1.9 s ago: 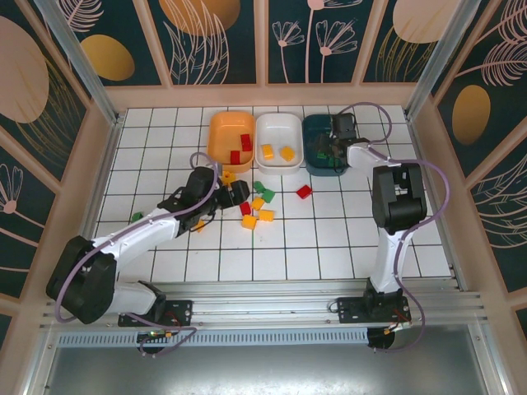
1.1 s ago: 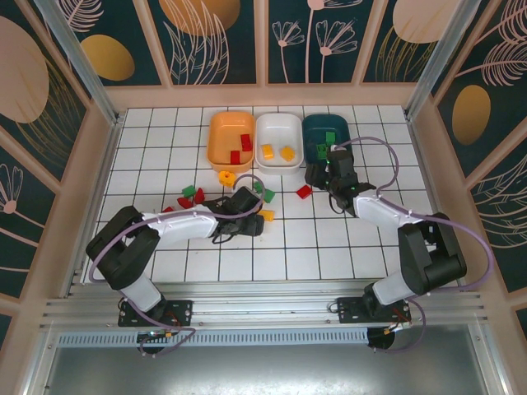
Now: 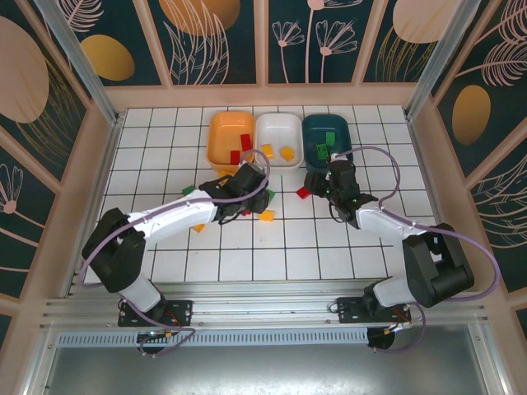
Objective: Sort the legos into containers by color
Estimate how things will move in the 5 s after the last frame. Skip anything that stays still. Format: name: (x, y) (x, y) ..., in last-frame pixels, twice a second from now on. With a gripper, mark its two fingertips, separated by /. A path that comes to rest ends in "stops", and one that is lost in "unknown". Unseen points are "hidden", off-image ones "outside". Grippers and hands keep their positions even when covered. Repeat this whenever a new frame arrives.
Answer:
red lego brick: (304, 192) (304, 192) (304, 192) (304, 192) hidden hidden hidden hidden hidden (237, 146) (237, 146)
robot's left gripper: (251, 196)/(262, 198) (269, 147)/(279, 148) (274, 146)/(291, 148) (277, 156)/(297, 162) (290, 182)/(309, 193) (295, 184)/(311, 194) (297, 190)/(306, 196) (296, 175)/(303, 179) (230, 135)/(237, 134) (232, 143)/(247, 141) (206, 144)/(232, 138)
robot's right gripper: (310, 177)/(326, 180) (311, 178)/(326, 181) (312, 179)/(328, 182) (334, 178)/(350, 186) (347, 179)/(361, 192) (344, 178)/(358, 191) (344, 179)/(358, 192) (337, 179)/(351, 191) (320, 179)/(336, 187) (299, 181)/(317, 185) (255, 181)/(273, 177)

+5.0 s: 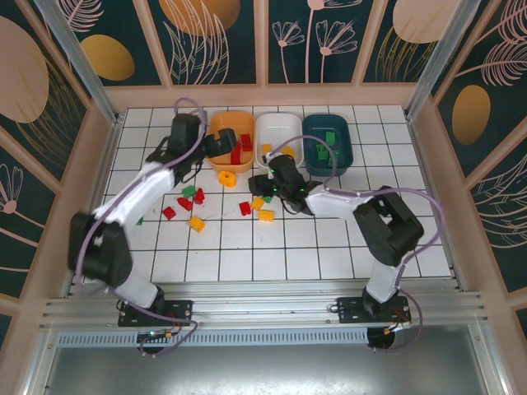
robot's left gripper: (206, 145)/(231, 138) (184, 193)/(207, 181) (176, 184)/(199, 172) (181, 184)/(204, 172) (209, 188)/(228, 179) (231, 200)/(252, 192) (193, 184)/(215, 171) (159, 190)/(177, 170) (161, 192)/(179, 172) (163, 192)/(180, 172) (208, 205)/(225, 192)
robot's right gripper: (254, 181)/(272, 177) (252, 184)/(266, 180) (254, 183)/(261, 180) (252, 171)/(259, 169) (309, 133)/(316, 133) (326, 142)/(339, 146) (290, 143)/(306, 143) (197, 218)/(213, 204) (192, 224)/(202, 213) (201, 210)/(208, 204) (262, 142)/(271, 141)

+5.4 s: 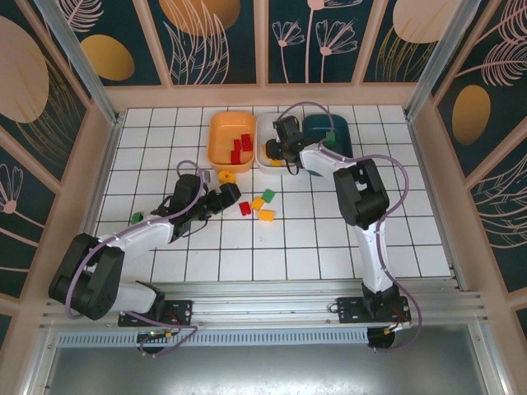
red lego brick: hidden (184, 203) (184, 203) (184, 203) (185, 203) (190, 204) (191, 205) (190, 212) (198, 194) (224, 149) (231, 146)
small red lego brick: hidden (169, 213) (169, 213) hidden hidden hidden hidden hidden (179, 202) stops
robot's left gripper: (220, 203)/(238, 192) (211, 188)/(232, 177) (161, 197)/(178, 179) (176, 211)/(184, 202) (180, 205)/(188, 195) (189, 204)/(197, 197) (190, 203)/(194, 199) (188, 210)/(191, 208) (196, 195)/(197, 193) (226, 138)/(227, 137) (231, 140)/(241, 134)
robot's right gripper: (271, 148)/(279, 148) (273, 145)/(288, 144) (233, 184)/(247, 179) (267, 185)/(278, 182) (272, 191)/(282, 188) (271, 191)/(281, 188) (271, 192)/(282, 189) (271, 192)/(282, 189) (272, 192)/(282, 189) (276, 190)/(287, 188) (277, 190)/(288, 187)

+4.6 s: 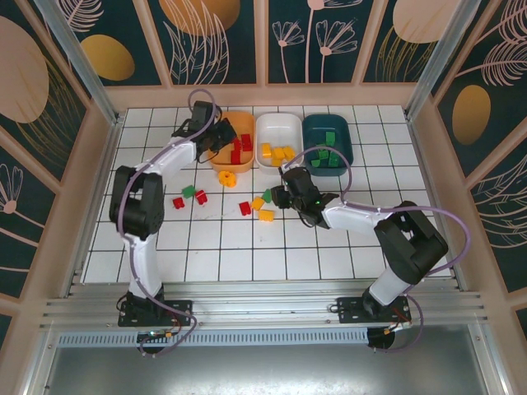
red lego brick: (231, 139) (231, 148) (228, 149) (225, 150) stops
robot's left gripper: (231, 135)/(232, 134) (230, 137)/(242, 130) (196, 175)/(217, 162) (169, 211)/(187, 194) (169, 213)/(188, 196) (172, 216)/(191, 199) (172, 215)/(191, 198) (172, 214)/(191, 198) (173, 215)/(192, 198) (174, 211)/(194, 194) (191, 206)/(211, 191)
robot's right gripper: (276, 190)/(287, 188) (277, 190)/(288, 187) (255, 200)/(269, 195) (235, 206)/(249, 200) (236, 204)/(249, 197) (236, 207)/(248, 201) (228, 214)/(240, 207) (228, 217)/(241, 207) (231, 215)/(238, 209) (232, 191)/(239, 187) (241, 124)/(249, 122)

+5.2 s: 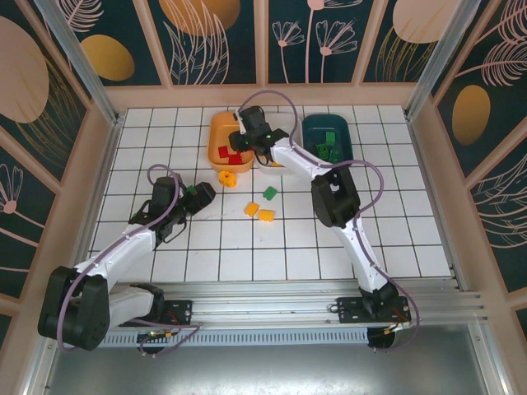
red lego brick: hidden hidden (201, 197) hidden hidden hidden (234, 143) stops
robot's left gripper: (190, 205)/(210, 191) (185, 203)/(205, 188) (194, 198)/(211, 185) (199, 199)/(209, 192) (200, 198)/(207, 194) (206, 167)/(213, 163) (227, 144)/(234, 140) (223, 137)/(241, 127) (173, 183)/(195, 168) stops
robot's right gripper: (234, 139)/(244, 136) (235, 145)/(250, 140) (261, 170)/(277, 167) (271, 180)/(287, 177) (273, 177)/(288, 174) (273, 176)/(288, 173) (274, 178)/(290, 175) (265, 181)/(285, 177) (226, 182)/(247, 176) (222, 183)/(242, 178) (223, 179)/(242, 174)

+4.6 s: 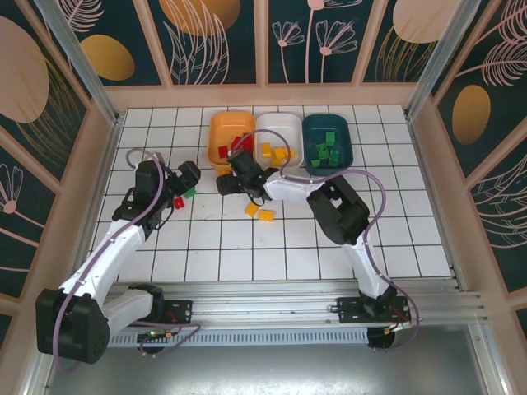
rounded yellow lego piece: (227, 179) hidden hidden hidden hidden (277, 140) hidden hidden hidden (279, 147) (279, 147)
robot's left gripper: (170, 184)/(192, 168) (170, 183)/(192, 167) (170, 183)/(192, 167) (170, 183)/(193, 168) (204, 188)/(225, 178) (218, 208)/(235, 196) (218, 199)/(236, 188) (201, 195)/(221, 182) (200, 203)/(220, 190) stops
robot's right gripper: (223, 183)/(243, 178) (223, 180)/(241, 175) (223, 181)/(238, 177) (224, 187)/(235, 183) (238, 165)/(249, 162) (275, 144)/(286, 145) (273, 145)/(294, 144) (261, 185)/(283, 188) (267, 187)/(287, 190) (273, 196)/(291, 198) (281, 200)/(289, 201)

